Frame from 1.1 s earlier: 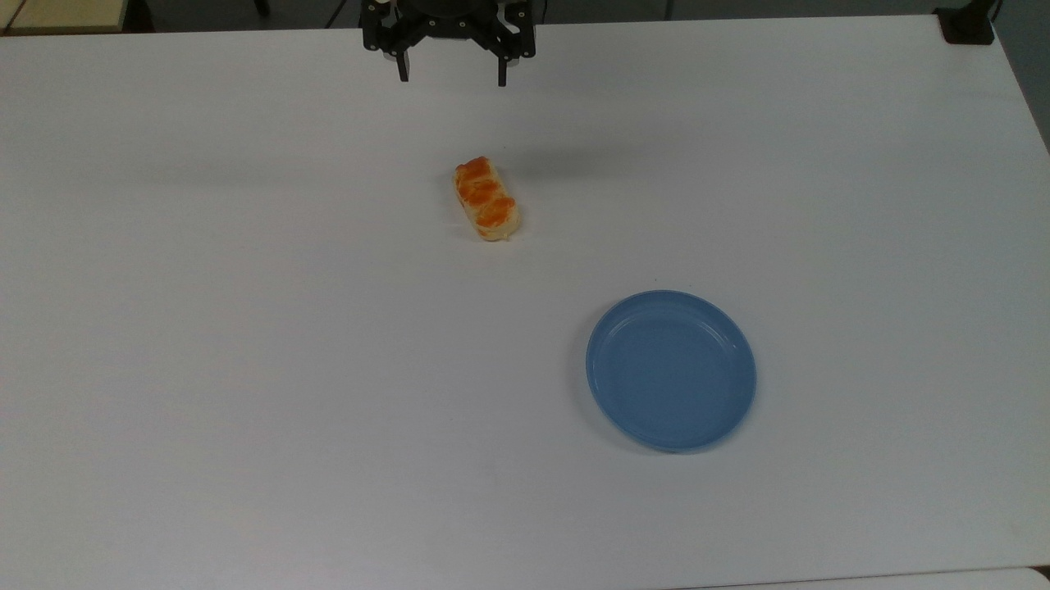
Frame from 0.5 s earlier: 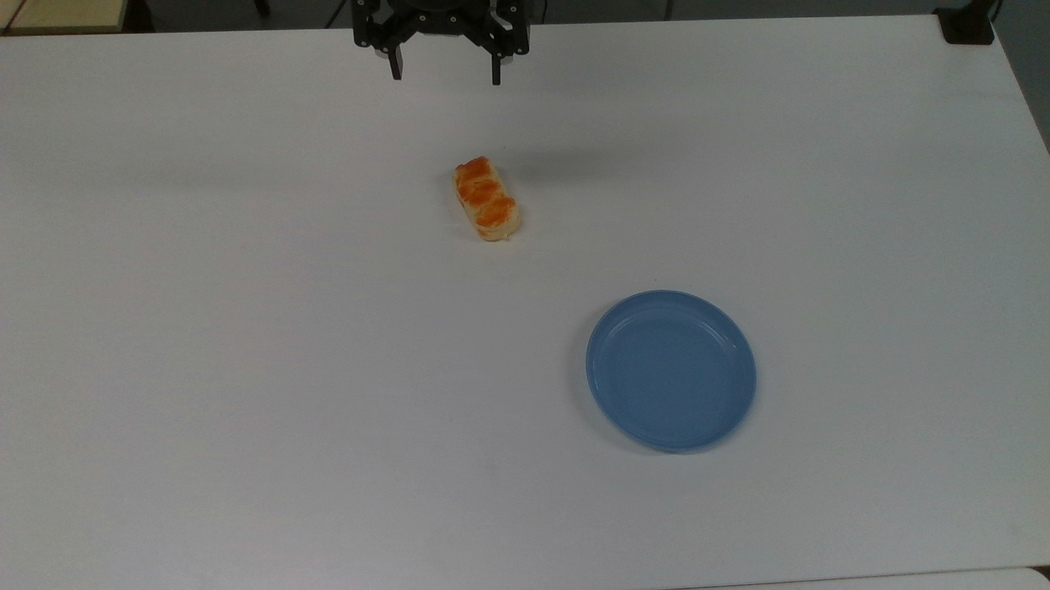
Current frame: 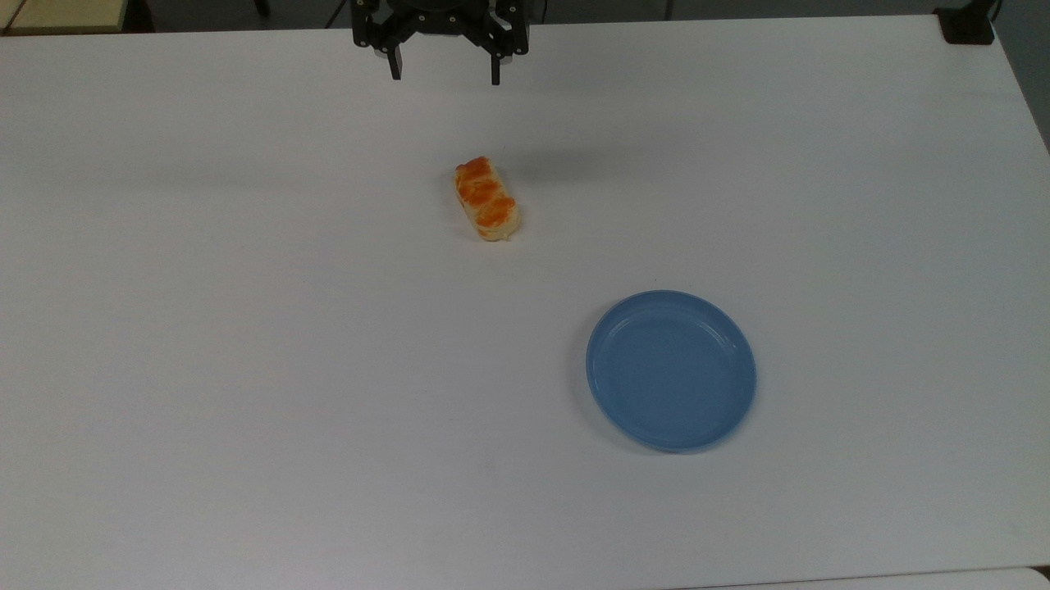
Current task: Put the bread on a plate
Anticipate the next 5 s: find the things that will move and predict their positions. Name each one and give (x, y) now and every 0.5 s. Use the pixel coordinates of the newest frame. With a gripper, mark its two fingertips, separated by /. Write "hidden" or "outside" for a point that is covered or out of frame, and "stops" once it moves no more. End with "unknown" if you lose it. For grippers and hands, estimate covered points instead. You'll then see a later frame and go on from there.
golden bread roll: (487, 200) (487, 200) (487, 200) (487, 200) (487, 200) (487, 200) (487, 201) (491, 207) (545, 248) (622, 323) (645, 375)
black two-finger gripper: (397, 79)/(495, 84) (400, 79)/(499, 84) (400, 82)/(500, 84) (403, 85)/(502, 86) (432, 126)/(520, 120) (450, 184)/(528, 173) (459, 209)/(524, 196) (470, 219)/(517, 202) (521, 259)/(569, 247) (594, 324)/(654, 322) (616, 342)/(690, 349)

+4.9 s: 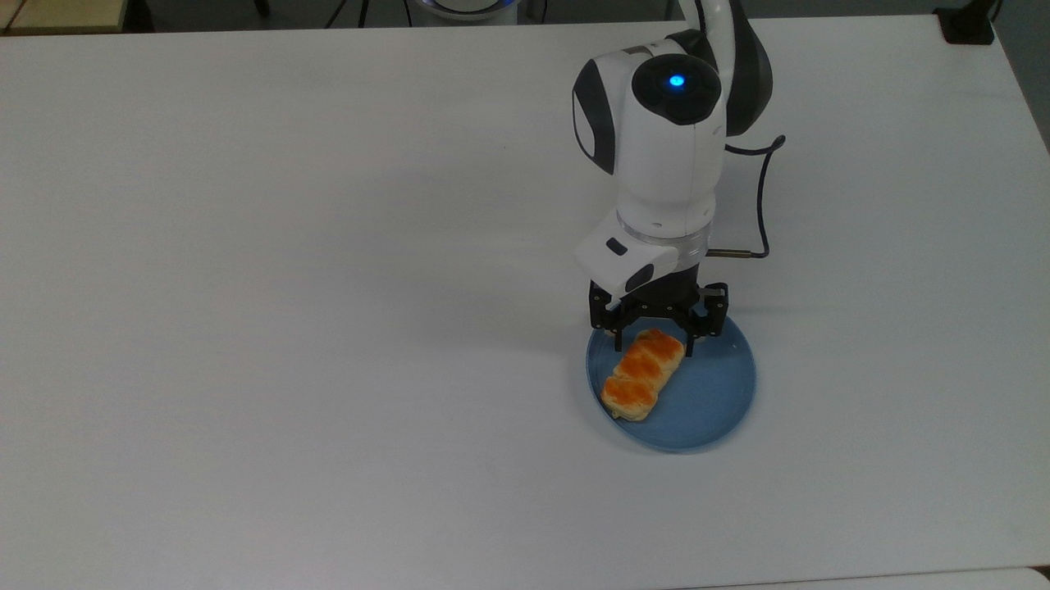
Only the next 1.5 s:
black two-finger gripper: (619, 349)/(689, 356) (606, 317)/(692, 325) (494, 197)/(586, 208) (382, 104)/(480, 114)

